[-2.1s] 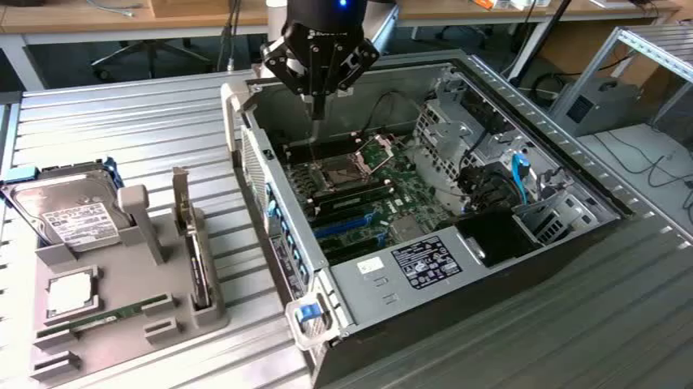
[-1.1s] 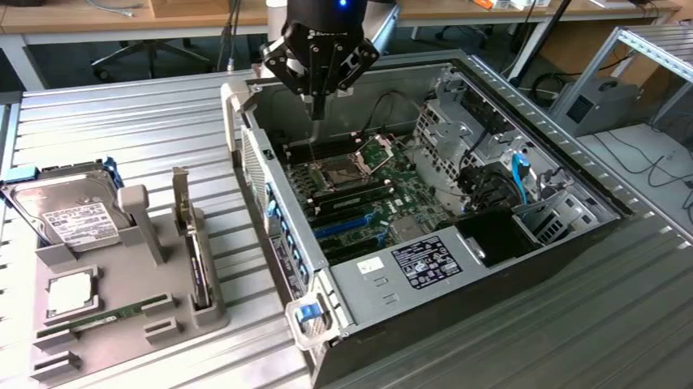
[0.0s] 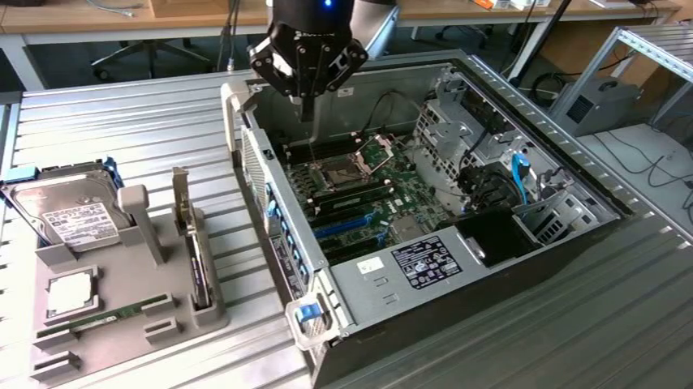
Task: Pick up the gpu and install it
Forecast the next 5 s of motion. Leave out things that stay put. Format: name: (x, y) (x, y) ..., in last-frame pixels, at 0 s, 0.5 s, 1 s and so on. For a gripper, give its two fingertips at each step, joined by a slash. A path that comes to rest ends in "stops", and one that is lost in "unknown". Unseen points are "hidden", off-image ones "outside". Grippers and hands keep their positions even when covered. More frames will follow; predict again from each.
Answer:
gripper: (305, 116)/(305, 116) (298, 117)/(297, 117) (286, 119)/(286, 119) (276, 121)/(275, 121) (268, 123)/(268, 123) (259, 124)/(258, 124) (251, 126)/(251, 126) (243, 127)/(242, 127) (234, 129)/(234, 129) (225, 130)/(225, 130) (209, 134)/(208, 134)

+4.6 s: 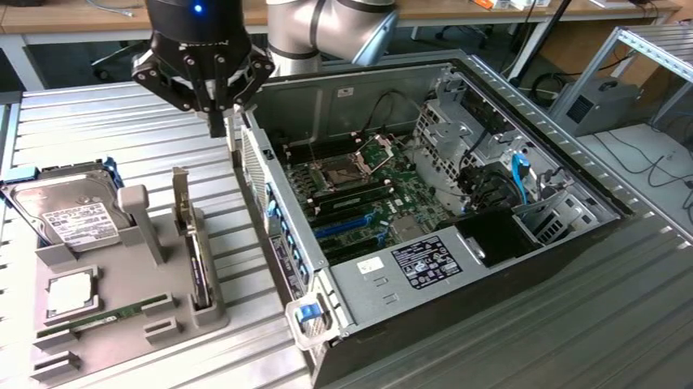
gripper: (222, 131)/(222, 131) (207, 134)/(206, 134) (197, 136)/(197, 136) (192, 137)/(191, 137) (185, 139)/(184, 139) (178, 140)/(177, 140) (178, 140)/(177, 140) (178, 143)/(178, 143) (179, 150)/(178, 150) (179, 156)/(178, 156) (179, 164)/(178, 164)

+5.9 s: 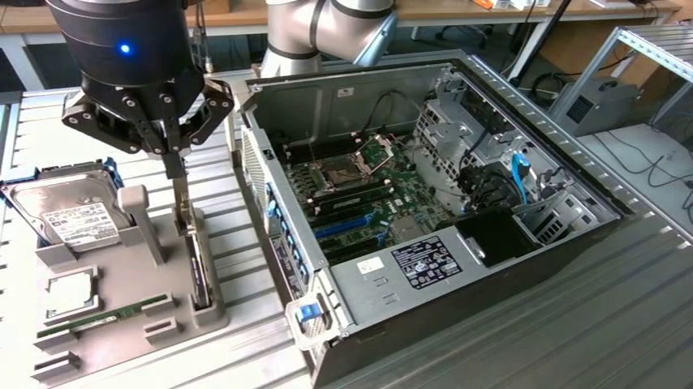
gripper: (179, 171)/(178, 171) (174, 172)/(173, 173) (170, 174)/(169, 174) (170, 174)/(169, 174) (170, 174)/(169, 174) (179, 172)/(160, 175) (187, 170)/(151, 176) (188, 174)/(153, 180) (190, 181)/(156, 187) (192, 190)/(159, 196) (194, 197)/(162, 204)

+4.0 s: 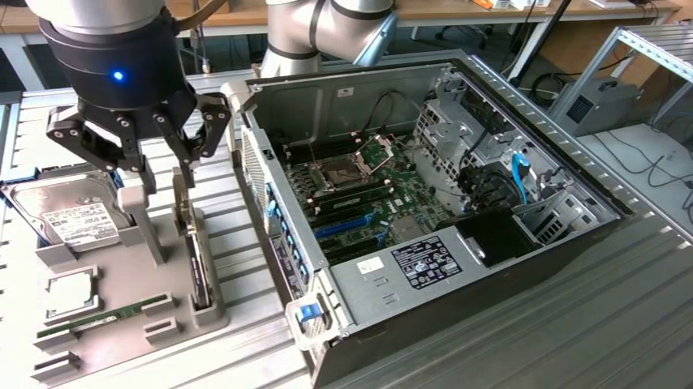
gripper: (190, 181)/(156, 187) (192, 190)/(159, 196) (194, 197)/(162, 204) (196, 202)/(164, 209) (198, 209)/(167, 215) (198, 213)/(168, 219) (199, 213)/(168, 219) (202, 212)/(164, 219) (202, 213)/(165, 221) stops

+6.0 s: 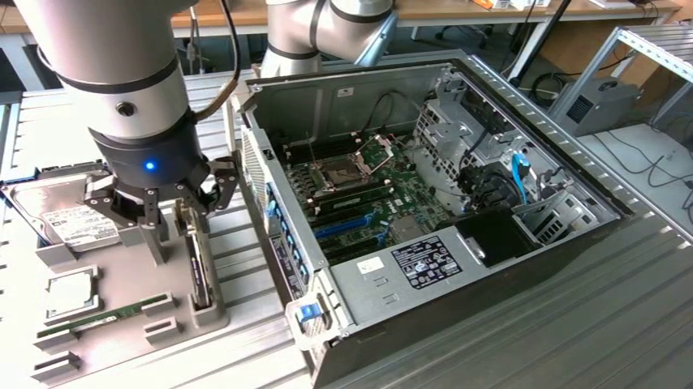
gripper: (206, 227)/(169, 235) (207, 231)/(171, 238) (208, 234)/(173, 242) (209, 238)/(174, 245) (209, 238)/(174, 246) (210, 239)/(176, 247) (212, 245)/(179, 253) (213, 248)/(180, 256) stops

